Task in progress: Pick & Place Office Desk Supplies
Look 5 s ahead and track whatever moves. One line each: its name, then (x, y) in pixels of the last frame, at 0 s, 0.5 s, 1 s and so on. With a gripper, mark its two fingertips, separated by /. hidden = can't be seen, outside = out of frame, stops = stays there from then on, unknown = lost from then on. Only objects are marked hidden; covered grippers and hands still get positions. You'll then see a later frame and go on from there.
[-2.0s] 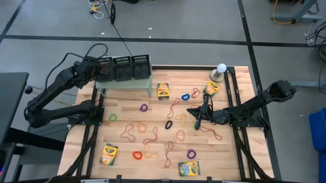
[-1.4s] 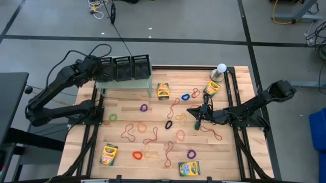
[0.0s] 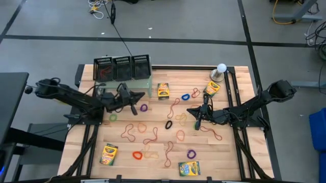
black hair tie: (169, 125) (169, 125) (169, 125) (169, 125) (169, 125) (169, 125) (169, 125) (169, 125) hidden (163, 115) (160, 114)
robot's left gripper: (145, 93)/(145, 93) (147, 96)/(147, 96) (147, 96)/(148, 97) (147, 97)/(148, 97) (148, 98)/(148, 99) (150, 111)/(150, 111) (155, 114)/(155, 115) (160, 114)/(160, 114) (156, 119)/(157, 122) (159, 115)/(161, 120) (160, 117)/(160, 118)
robot's right gripper: (187, 110)/(187, 110) (187, 110)/(187, 110) (186, 108)/(186, 108) (186, 108)/(186, 108) (182, 112)/(182, 112) (179, 126)/(180, 123) (171, 124)/(173, 120) (171, 121)/(172, 120) (170, 112)/(171, 111) (164, 112)/(165, 112) (163, 115)/(164, 113)

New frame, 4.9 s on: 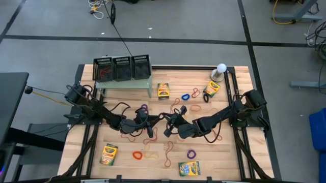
black hair tie: (161, 116) (153, 105) (145, 94) (129, 78) hidden hidden hidden (121, 70) stops
robot's left gripper: (159, 117)/(160, 119) (157, 114)/(157, 114) (146, 102)/(147, 102) (128, 74)/(128, 74) (122, 66)/(123, 67) (122, 64)/(125, 66) (122, 66)/(124, 67) (141, 91)/(141, 91) (145, 105)/(145, 105) (145, 102)/(145, 102) (145, 102)/(145, 103)
robot's right gripper: (163, 114)/(163, 113) (162, 117)/(165, 112) (162, 118)/(164, 115) (163, 118)/(164, 117) (163, 117)/(163, 117) (163, 117)/(163, 117) (163, 117)/(163, 117) (163, 117)/(163, 117) (163, 122)/(163, 121) (180, 112)/(180, 112) (197, 99)/(197, 98)

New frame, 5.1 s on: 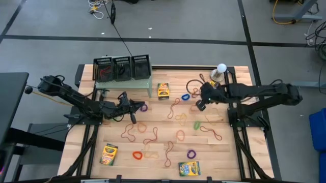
yellow crayon box: (211, 89) hidden hidden (211, 89) (209, 90) (204, 93) (203, 93) stops
black hair tie: hidden (206, 98) (206, 98) (206, 98) (205, 99) (202, 103) stops
robot's right gripper: (201, 96)/(201, 95) (207, 93)/(210, 92) (208, 87)/(216, 89) (208, 85)/(218, 88) (203, 87)/(213, 89) (200, 86)/(209, 84) (208, 86)/(212, 85) (211, 87)/(211, 87) (208, 90)/(210, 89) (205, 89)/(209, 87) (204, 89)/(208, 88)

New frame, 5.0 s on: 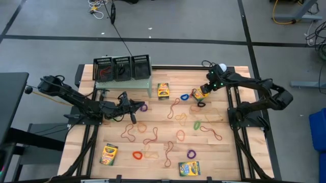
yellow crayon box: (201, 94) (199, 94) (198, 94) (197, 92) (193, 92) (177, 101) (163, 113) (160, 114) (157, 115) stops
robot's right gripper: (204, 89)/(208, 88) (202, 90)/(204, 90) (204, 90)/(204, 90) (204, 86)/(204, 86) (200, 86)/(200, 86) (180, 99)/(180, 99) (163, 111)/(163, 111) (159, 114)/(159, 114) (157, 117)/(157, 116) (155, 121)/(155, 116) (157, 122)/(158, 117)

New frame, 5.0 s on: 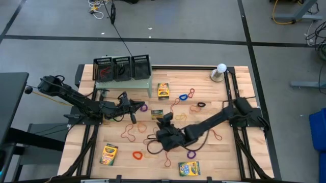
robot's left gripper: (145, 102)/(145, 103) (145, 102)/(145, 103) (145, 102)/(145, 103) (145, 101)/(145, 101) (146, 100)/(146, 101) (155, 106)/(155, 106) (164, 111)/(164, 113) (164, 111)/(164, 112) (160, 112)/(161, 118) (158, 108)/(160, 116) (159, 111)/(159, 116)
robot's right gripper: (157, 122)/(158, 117) (179, 112)/(179, 111) (188, 104)/(188, 103) (189, 102)/(189, 101) (188, 101)/(188, 101) (188, 101)/(188, 101) (188, 102)/(188, 101) (189, 104)/(189, 103) (192, 101)/(192, 100) stops

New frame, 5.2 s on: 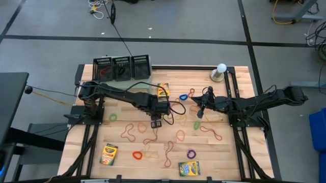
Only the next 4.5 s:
yellow crayon box: hidden hidden (148, 70) (141, 54) (140, 55) (140, 58) (141, 60) stops
robot's left gripper: (159, 113)/(159, 116) (159, 103)/(159, 106) (143, 64)/(144, 66) (139, 49)/(139, 52) (139, 51)/(139, 53) (140, 54)/(140, 56) (142, 54)/(142, 56) stops

